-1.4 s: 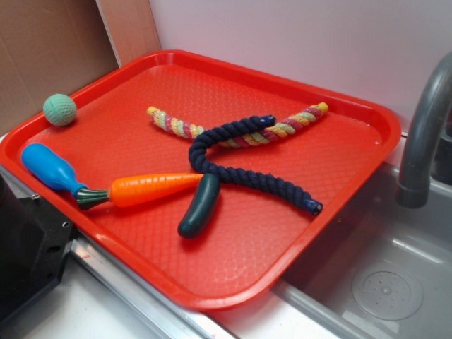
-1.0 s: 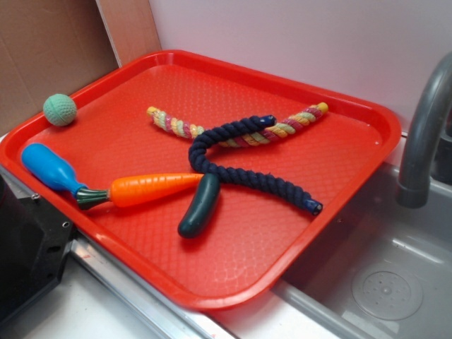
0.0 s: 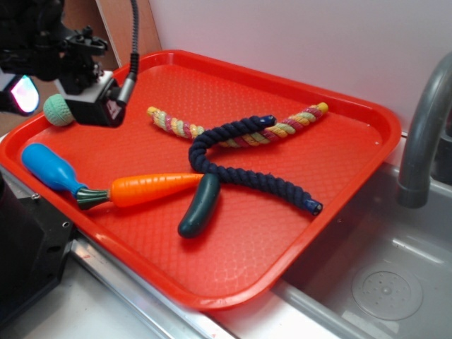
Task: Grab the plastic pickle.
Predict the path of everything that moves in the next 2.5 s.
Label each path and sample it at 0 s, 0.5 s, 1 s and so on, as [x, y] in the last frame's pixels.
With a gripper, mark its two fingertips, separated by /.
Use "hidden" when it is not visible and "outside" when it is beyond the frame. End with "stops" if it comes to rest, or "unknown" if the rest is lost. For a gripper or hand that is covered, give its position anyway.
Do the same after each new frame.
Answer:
dark green plastic pickle: [201, 206] [201, 206] [201, 206] [202, 207] [126, 122] [39, 27]
robot's right gripper: [35, 115]/[103, 122] [113, 147]/[176, 152] [153, 187]/[214, 196] [189, 225]/[238, 235] [148, 180]/[180, 194] [42, 37]/[69, 47]

